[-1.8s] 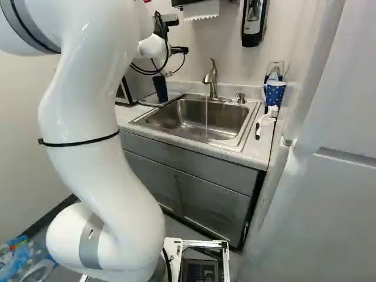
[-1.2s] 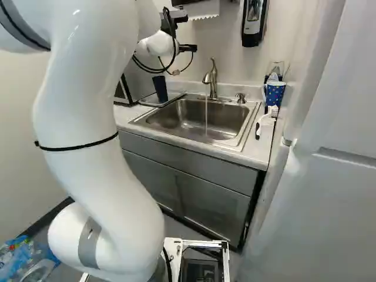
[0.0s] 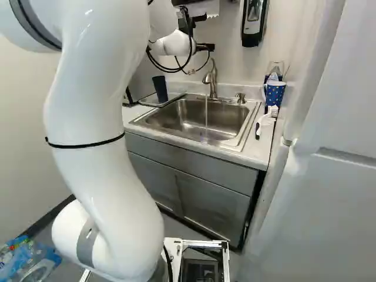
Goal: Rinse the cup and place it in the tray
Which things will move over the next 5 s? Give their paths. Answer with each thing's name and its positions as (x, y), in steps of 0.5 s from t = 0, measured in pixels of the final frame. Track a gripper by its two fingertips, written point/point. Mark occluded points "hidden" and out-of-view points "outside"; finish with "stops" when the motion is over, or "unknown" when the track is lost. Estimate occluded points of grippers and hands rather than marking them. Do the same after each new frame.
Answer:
black robot gripper: (193, 46)/(213, 48) (194, 47)/(214, 48) (195, 50)/(214, 51) (195, 50)/(214, 52) (195, 51)/(214, 52) (194, 52)/(214, 53) (193, 54)/(213, 56) (192, 55)/(212, 58) (191, 56)/(212, 59) (191, 54)/(213, 57) (193, 52)/(217, 55)

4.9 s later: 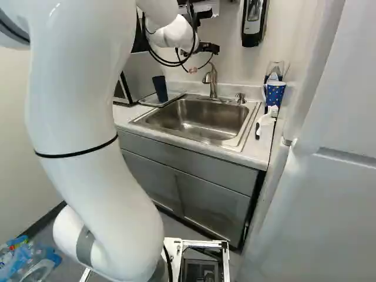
metal faucet handle: (213, 66) (213, 66) (213, 66) (213, 66) (213, 66) (213, 66) (213, 66) (216, 65) (222, 64) (228, 63) (221, 62)
black robot gripper: (193, 51)/(217, 53) (193, 60)/(218, 62) (192, 70)/(220, 72) (192, 78)/(221, 80) (190, 84)/(220, 85) (189, 90)/(219, 90) stops

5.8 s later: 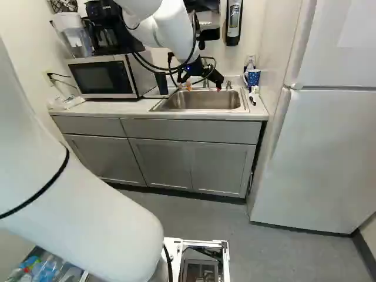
metal faucet handle: (205, 62) (211, 61) (214, 61) stops
black robot gripper: (189, 90)/(219, 91) (189, 90)/(219, 91) (189, 90)/(219, 91) (189, 90)/(219, 91) (188, 92)/(218, 92) (187, 95)/(216, 96) (184, 99)/(213, 100) (178, 106)/(206, 107) (172, 113)/(200, 115) (167, 123)/(196, 123) (162, 132)/(191, 131)

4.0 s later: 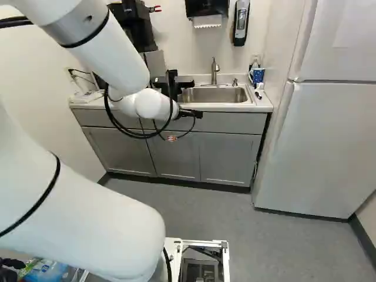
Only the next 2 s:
black robot gripper: (172, 113)/(200, 115) (167, 123)/(196, 123) (162, 132)/(191, 131) (159, 137)/(188, 135) (157, 139)/(187, 136)

